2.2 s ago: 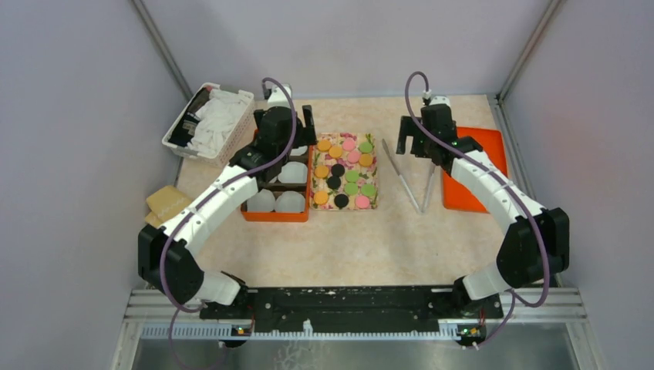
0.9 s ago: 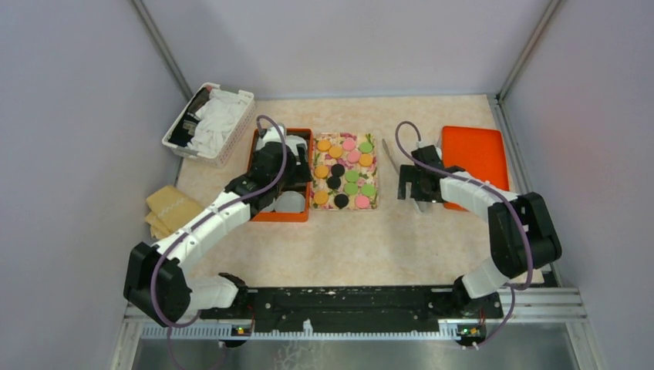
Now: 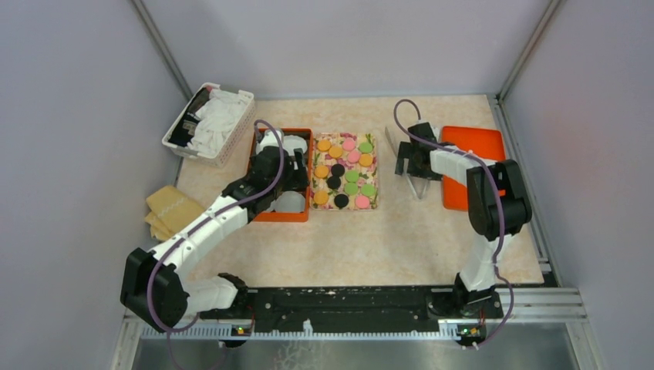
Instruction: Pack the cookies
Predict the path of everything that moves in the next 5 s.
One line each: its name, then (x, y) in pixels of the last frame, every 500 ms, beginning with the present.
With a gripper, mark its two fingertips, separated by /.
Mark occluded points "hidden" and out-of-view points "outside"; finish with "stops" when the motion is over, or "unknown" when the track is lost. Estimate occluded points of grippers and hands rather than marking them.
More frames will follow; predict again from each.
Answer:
metal tongs: (414, 159) (412, 157) (410, 154) (408, 149) (398, 148) (375, 154) (353, 165) (348, 170) (353, 162) (373, 153) (404, 153)
robot's right gripper: (402, 174)/(429, 178) (402, 170)/(424, 173) (404, 174)/(417, 174) (404, 156)/(418, 156) (400, 157)/(414, 157) (378, 169)/(391, 165) (361, 179)/(373, 174) (357, 183)/(369, 177) (354, 178)/(366, 173) (366, 152)/(380, 149) (408, 165)/(420, 164)

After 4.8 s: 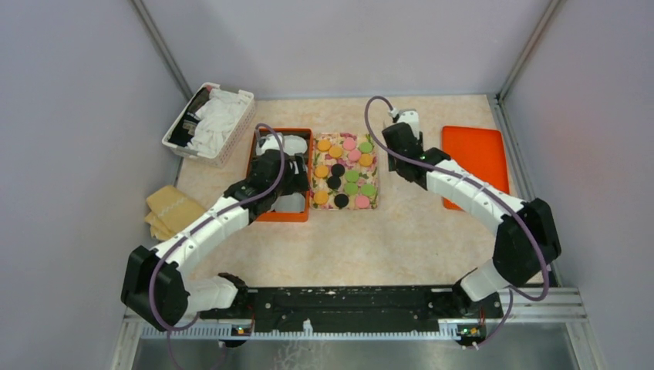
metal tongs: (404, 149) (404, 160) (399, 168) (398, 165) (395, 165) (395, 165) (397, 164) (408, 158) (410, 153) (412, 146) (399, 155)
robot's right gripper: (399, 159)/(412, 158) (400, 179)/(412, 178) (393, 186)/(405, 186) (387, 182)/(408, 181) (386, 180)/(405, 179) (384, 180)/(406, 179) (396, 179)/(402, 179) (405, 167)/(416, 167) (406, 170)/(418, 169) (405, 157)/(415, 156) (398, 162)/(407, 161)

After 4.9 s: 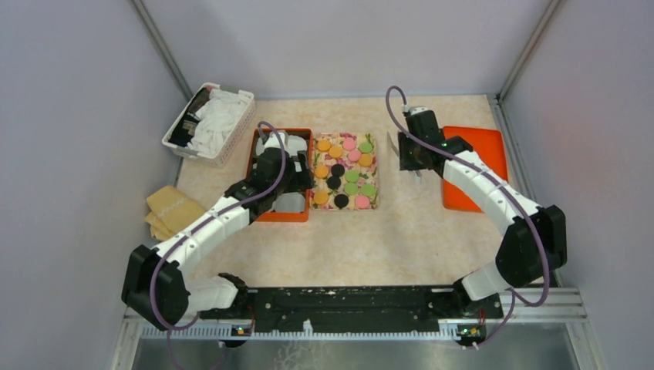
metal tongs: (408, 153) (374, 160) (363, 166) (357, 166) (352, 164) (350, 163) (322, 148) (301, 141) (293, 150) (289, 156) (288, 155)
orange cookie: (335, 151) (335, 151) (335, 151) (335, 151) (335, 151) (337, 150) (306, 132) (282, 125) (274, 137) (272, 146) (270, 146)
robot's left gripper: (286, 178)/(312, 175) (283, 178)/(311, 175) (281, 179)/(309, 175) (281, 179)/(309, 175) (279, 178)/(307, 173) (275, 177)/(304, 172) (255, 168)/(280, 155) (236, 168)/(259, 151) (233, 175)/(257, 158) stops
robot's right gripper: (402, 163)/(411, 162) (374, 168)/(382, 166) (364, 177)/(372, 174) (358, 176)/(369, 172) (351, 173)/(361, 170) (354, 174)/(362, 171) (341, 151)/(349, 148) (297, 156)/(305, 152) (291, 163)/(298, 159) (289, 164)/(296, 160) (285, 164)/(296, 157)

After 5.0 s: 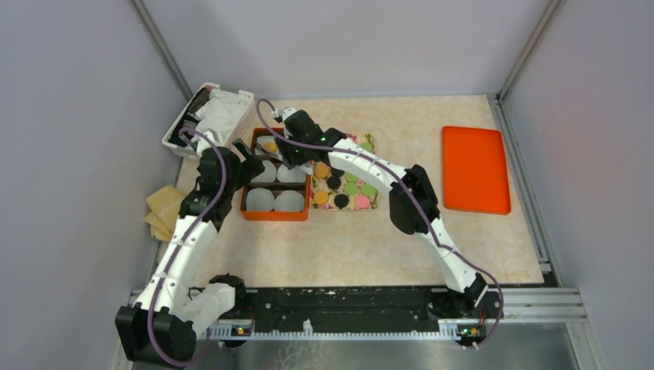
metal tongs: (288, 155) (299, 138) (336, 164) (338, 163) (340, 161) (333, 155) (312, 139) (310, 154) (310, 158) (313, 153) (320, 146)
orange cookie: hidden hidden (323, 145) (324, 144) (326, 142) (318, 134) (293, 118) (291, 139) (291, 144) stops
robot's right gripper: (285, 164)/(296, 157) (302, 151)/(313, 145) (344, 182)/(355, 175) (341, 180)/(352, 174) (338, 167)/(348, 163) (340, 164)/(349, 160) (316, 145)/(325, 141) (311, 167)/(320, 162) (311, 167)/(319, 163) (308, 166)/(319, 160) (318, 156)/(329, 150)

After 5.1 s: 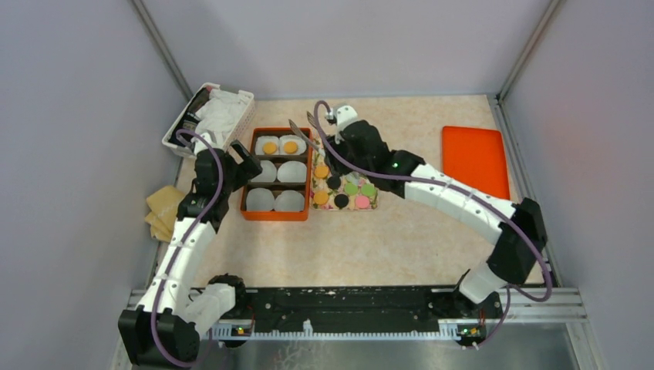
metal tongs: (322, 144) (340, 175) (343, 189) (341, 192) (341, 193) (338, 184) (322, 175) (314, 174) (318, 173) (333, 176) (350, 182)
orange cookie: (322, 172) (322, 172) (322, 172) (322, 172) (322, 172) (317, 165) (300, 157) (290, 161) (293, 170) stops
robot's right gripper: (326, 159)/(338, 154) (350, 195)/(361, 189) (344, 200)/(354, 194) (344, 205)/(354, 199) (348, 208)/(356, 203) (343, 196)/(352, 191) (327, 182)/(336, 176) (315, 193)/(323, 188) (315, 190)/(322, 185) (336, 171)/(345, 166) (353, 197)/(365, 191)

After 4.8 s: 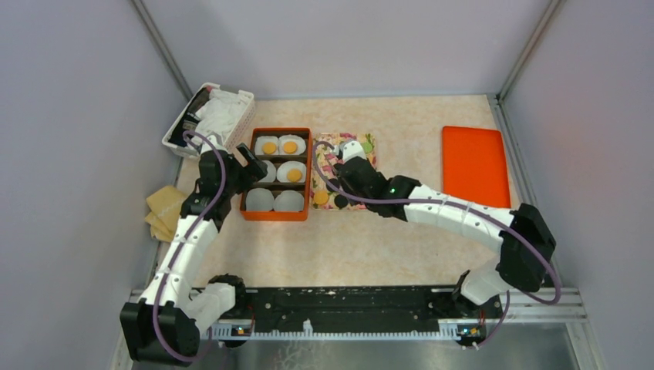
metal tongs: (349, 181) (351, 184) (352, 186) (336, 183) (303, 194) (284, 210) (283, 209) (283, 210) (298, 190) (327, 198) (346, 204)
black cookie: (337, 170) (338, 169) (337, 168) (316, 163) (278, 177) (258, 198) stops
robot's left gripper: (241, 179)/(264, 164) (242, 179)/(265, 165) (242, 180)/(265, 165) (242, 180)/(265, 165) (217, 169)/(237, 149) (220, 173)/(240, 153) (226, 174)/(245, 155) (229, 172)/(248, 154) stops
robot's right gripper: (351, 189)/(362, 183) (351, 197)/(363, 191) (353, 199)/(363, 195) (342, 186)/(351, 181) (294, 203)/(302, 196) (289, 220)/(296, 212) (288, 218)/(295, 211) (288, 216)/(296, 206) (299, 193)/(307, 184) (341, 204)/(350, 198) (348, 212)/(357, 207)

